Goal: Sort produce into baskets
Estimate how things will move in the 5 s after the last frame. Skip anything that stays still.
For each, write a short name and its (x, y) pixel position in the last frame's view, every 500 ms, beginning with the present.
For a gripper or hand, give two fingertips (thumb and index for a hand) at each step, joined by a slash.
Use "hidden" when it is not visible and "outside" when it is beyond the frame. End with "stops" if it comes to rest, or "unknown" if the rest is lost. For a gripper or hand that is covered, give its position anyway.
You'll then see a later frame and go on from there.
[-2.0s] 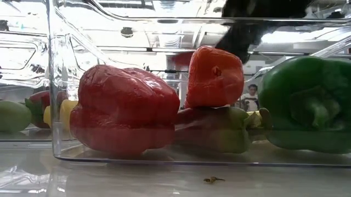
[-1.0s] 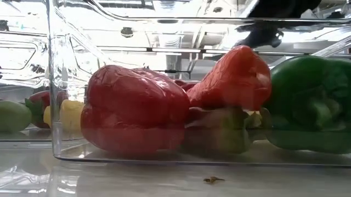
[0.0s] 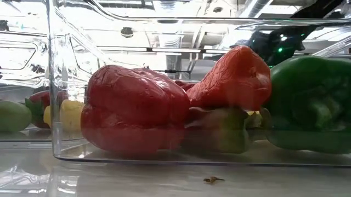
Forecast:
dark brown round fruit: hidden hidden hidden hidden (222, 64) (174, 51) (112, 45) (59, 88) (67, 99) (74, 111) (74, 111)
yellow lemon: (67, 115) (67, 115) (67, 115) (67, 115) (67, 115) (67, 115) (67, 115) (47, 114) (32, 115) (16, 115) (16, 115)
robot's right gripper: (252, 107)/(265, 101) (265, 116)/(279, 106) (271, 120)/(284, 110) (273, 118)/(281, 112) (240, 106)/(247, 102) (170, 45)/(175, 56) (116, 24)/(121, 39) (116, 36)/(122, 48) (182, 79)/(191, 77) (225, 109)/(236, 105) (229, 111)/(243, 107)

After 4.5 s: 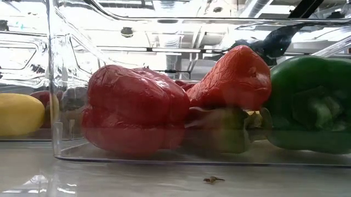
dark avocado: hidden hidden hidden hidden (220, 21) (244, 61) (242, 64) (240, 67) stops
robot's left gripper: outside outside outside outside outside outside outside outside outside (129, 8)/(131, 6) (152, 62)/(155, 60)
robot's right gripper: (225, 109)/(236, 105) (229, 111)/(243, 107) (230, 126)/(242, 121) (222, 110)/(233, 110) (209, 10)/(200, 42) outside/(198, 40) (200, 69)/(204, 74) (199, 96)/(211, 99) (180, 105)/(195, 107) (184, 111)/(198, 110) (199, 81)/(212, 78)

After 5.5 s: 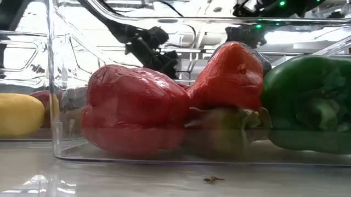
long red pepper: (199, 99) (199, 99) (199, 99) (199, 99) (199, 99) (199, 99) (200, 99) (211, 101) (225, 102) (231, 102) (233, 102)
dark avocado: (240, 67) (240, 67) (240, 67) (240, 67) (240, 67) (240, 67) (242, 68) (251, 72) (264, 76) (270, 77) (271, 77)
clear plastic bin: (202, 88) (203, 88) (203, 88) (203, 88) (203, 88) (203, 88) (208, 89) (220, 92) (238, 96) (243, 96) (244, 96)
red bell pepper: (134, 111) (136, 111) (136, 111) (136, 111) (136, 111) (136, 111) (139, 111) (156, 111) (179, 113) (188, 113) (189, 113)
orange-red pointed pepper: (229, 79) (229, 79) (229, 79) (229, 79) (229, 79) (229, 79) (230, 80) (240, 84) (255, 88) (264, 89) (265, 89)
green bell pepper: (312, 105) (312, 105) (312, 105) (312, 105) (312, 105) (312, 105) (312, 105) (316, 106) (323, 107) (327, 107) (328, 107)
green and red pepper: (214, 130) (214, 130) (214, 130) (214, 130) (214, 130) (214, 130) (216, 130) (229, 130) (246, 130) (256, 130) (257, 130)
human hand: outside outside outside outside outside outside outside outside (35, 121)/(22, 107) (48, 113)/(36, 99) (48, 97)/(38, 82)
robot's left gripper: (177, 90)/(181, 89) (181, 104)/(185, 103) (183, 91)/(186, 91) (185, 89)/(187, 88) (165, 98)/(167, 98) (160, 103)/(162, 102) (172, 112)/(175, 112) (173, 111)/(177, 111) (176, 116)/(179, 117) (177, 115)/(181, 116) (172, 113)/(174, 115)
robot's right gripper: (219, 54)/(231, 53) (227, 56)/(238, 56) (228, 57)/(239, 57) (226, 72)/(238, 70) (221, 73)/(232, 73) (218, 71)/(229, 71) stops

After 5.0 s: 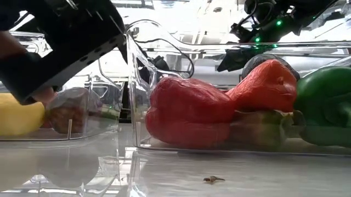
long red pepper: (233, 102) hidden hidden hidden hidden hidden (246, 104) (248, 104) stops
dark avocado: (271, 77) (273, 77) (274, 78) (274, 78) (274, 78) (279, 79) (283, 81) (285, 82) stops
clear plastic bin: (244, 96) (248, 97) (250, 97) (250, 97) (250, 97) (253, 98) (256, 99) stops
red bell pepper: (189, 113) (198, 113) (201, 113) (201, 113) (201, 113) (203, 114) (205, 114) (208, 114) stops
orange-red pointed pepper: (265, 89) (274, 89) (277, 89) (277, 89) (277, 89) (275, 90) (274, 92) (276, 92) stops
green and red pepper: (257, 130) (266, 130) (269, 130) (269, 130) (269, 130) (267, 129) (266, 129) (269, 129) stops
human hand: (48, 97)/(38, 82) (60, 102)/(51, 85) (71, 61)/(62, 44) (48, 37)/(46, 21) (3, 41)/(14, 25) outside outside outside (48, 42)/(38, 27) outside outside
robot's left gripper: (172, 113)/(174, 115) (179, 113)/(180, 115) (174, 109)/(175, 111) (184, 105)/(185, 105) (180, 110)/(181, 110) (175, 122)/(178, 123) (179, 120)/(184, 120) (180, 116)/(186, 118) (176, 107)/(180, 107) (159, 108)/(163, 109) (147, 119)/(151, 121)

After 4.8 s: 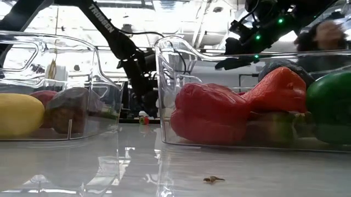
robot's left gripper: (152, 115)/(156, 117) (143, 122)/(147, 124) (144, 122)/(148, 124) (143, 117)/(144, 118) (129, 69)/(127, 63) (91, 76)/(85, 70) (119, 69)/(112, 66) (117, 56)/(114, 52) (114, 52)/(114, 47) (107, 50)/(106, 45) (98, 46)/(96, 40)
robot's right gripper: (215, 68)/(225, 69) (216, 68)/(225, 70) (216, 68)/(225, 70) (216, 69)/(226, 70) (222, 72)/(232, 71) (224, 59)/(233, 61) (232, 50)/(240, 54) (249, 40)/(253, 49) (263, 40)/(265, 51) (274, 34)/(274, 47) (276, 31)/(276, 45)

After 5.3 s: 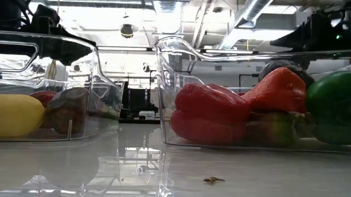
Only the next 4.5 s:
robot's right gripper: (270, 43)/(270, 56) (267, 55)/(267, 67) (267, 58)/(267, 70) stops

